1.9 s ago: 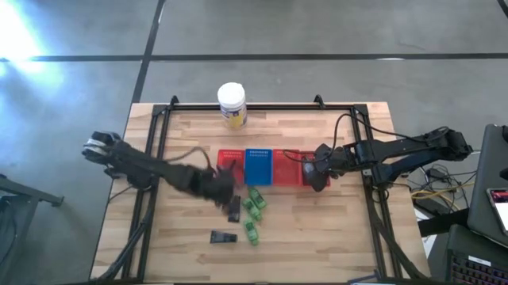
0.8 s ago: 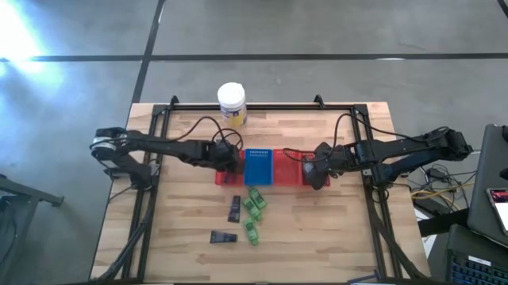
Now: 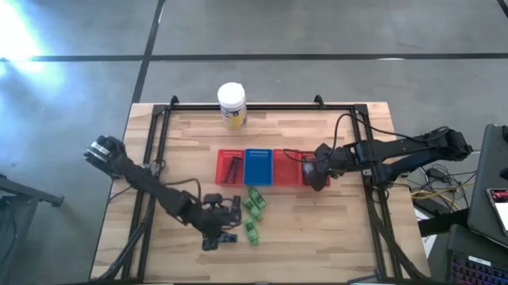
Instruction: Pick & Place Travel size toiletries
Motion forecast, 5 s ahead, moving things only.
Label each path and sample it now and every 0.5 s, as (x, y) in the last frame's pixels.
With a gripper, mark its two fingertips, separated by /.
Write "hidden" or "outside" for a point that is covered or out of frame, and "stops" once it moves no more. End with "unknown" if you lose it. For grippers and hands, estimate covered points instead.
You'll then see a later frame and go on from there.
black toiletry tube: (223, 237) hidden hidden hidden hidden hidden (260, 169) stops
robot's left gripper: (229, 224)/(228, 234) (235, 235)/(232, 253) (235, 235)/(235, 248) (236, 221)/(237, 228) (258, 158)/(263, 159) (259, 157)/(264, 157) (258, 158)/(266, 161) (238, 183)/(240, 194) (227, 189)/(232, 200) (222, 188)/(226, 198) (230, 194)/(238, 199)
robot's right gripper: (309, 176)/(318, 168) (310, 178)/(318, 169) (311, 178)/(319, 169) (311, 178)/(319, 168) (308, 177)/(317, 168) (308, 174)/(317, 168) (308, 174)/(318, 166) (301, 178)/(311, 170) (292, 187)/(303, 182) (281, 192)/(293, 184) (289, 194)/(304, 182)

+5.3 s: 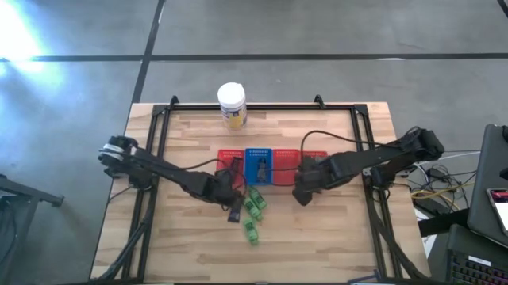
black toiletry tube: (234, 209) (234, 209) (236, 208) (245, 182) (253, 166) stops
robot's left gripper: (228, 193)/(238, 198) (236, 198)/(246, 202) (236, 198)/(242, 200) (253, 169)/(259, 171) (252, 150)/(259, 151) (255, 155)/(263, 159) (238, 182)/(241, 191) (213, 188)/(214, 198) (203, 185)/(203, 194) stops
robot's right gripper: (301, 189)/(313, 176) (313, 184)/(324, 172) (315, 182)/(326, 173) (314, 180)/(325, 171) (313, 181)/(326, 170) (313, 182)/(325, 171) (285, 204)/(295, 197) (258, 231)/(270, 223) (241, 245)/(257, 235) (244, 244)/(260, 234) (249, 239)/(259, 232)

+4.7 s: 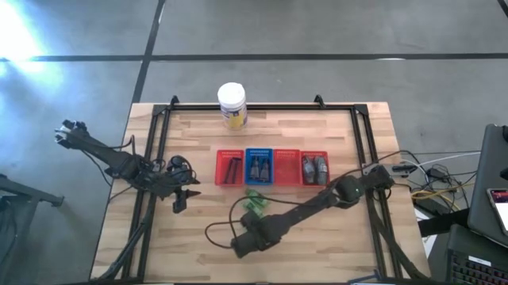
small green bottle: (253, 210) (253, 210) (254, 210) (254, 210) (254, 210) (254, 210) (254, 210) hidden hidden hidden (289, 169)
robot's left gripper: (201, 183)/(201, 193) (201, 183)/(201, 192) (204, 177)/(205, 186) (203, 167)/(206, 175) (203, 165)/(206, 174) (204, 166)/(206, 175) (204, 172)/(206, 181) stops
robot's right gripper: (245, 242)/(260, 232) (253, 240)/(259, 235) (266, 195)/(274, 192) (277, 173)/(284, 171) (277, 171)/(288, 169) (255, 198)/(268, 191) (250, 214)/(260, 205) (248, 219)/(258, 210) (252, 217)/(257, 213) (269, 177)/(276, 174) (282, 171)/(290, 170)

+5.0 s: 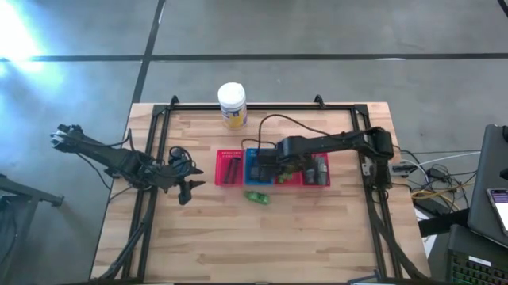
robot's right gripper: (282, 171)/(290, 170) (282, 169)/(295, 167) (260, 206)/(269, 196) (262, 210)/(266, 197) (259, 207)/(262, 193) (258, 206)/(262, 193) (260, 206)/(265, 193) (259, 204)/(264, 192) (258, 206)/(262, 195) stops

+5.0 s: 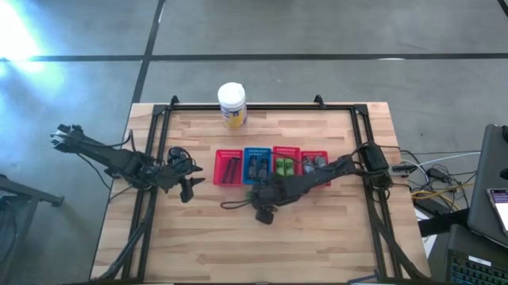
small green bottle: (259, 196) hidden (287, 168) stops
robot's left gripper: (203, 169)/(206, 178) (203, 169)/(206, 178) (203, 169)/(206, 178) (203, 169)/(205, 178) (200, 161)/(202, 170) (192, 155)/(193, 163) (195, 157)/(197, 164) (193, 153)/(197, 158) (191, 148)/(195, 153) (188, 141)/(192, 144) (187, 138)/(191, 141)
robot's right gripper: (260, 203)/(262, 196) (262, 195)/(266, 188) (284, 170)/(291, 168) (277, 170)/(290, 167) (260, 170)/(272, 162) (273, 166)/(283, 162) (272, 167)/(280, 162) (270, 165)/(279, 158) stops

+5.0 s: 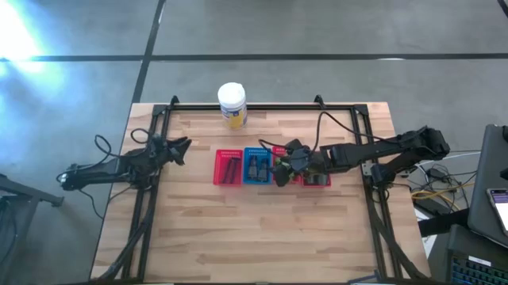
robot's left gripper: (187, 138)/(191, 141) (193, 160)/(189, 168) (198, 169)/(195, 178) stops
robot's right gripper: (269, 169)/(280, 160) (269, 168)/(279, 161) (270, 168)/(278, 161) (271, 167)/(278, 162) (270, 168)/(279, 161) (269, 169)/(280, 160) (276, 162)/(286, 150) (318, 138)/(326, 124) (331, 157)/(331, 142) (327, 159)/(328, 147) (321, 166)/(322, 154)

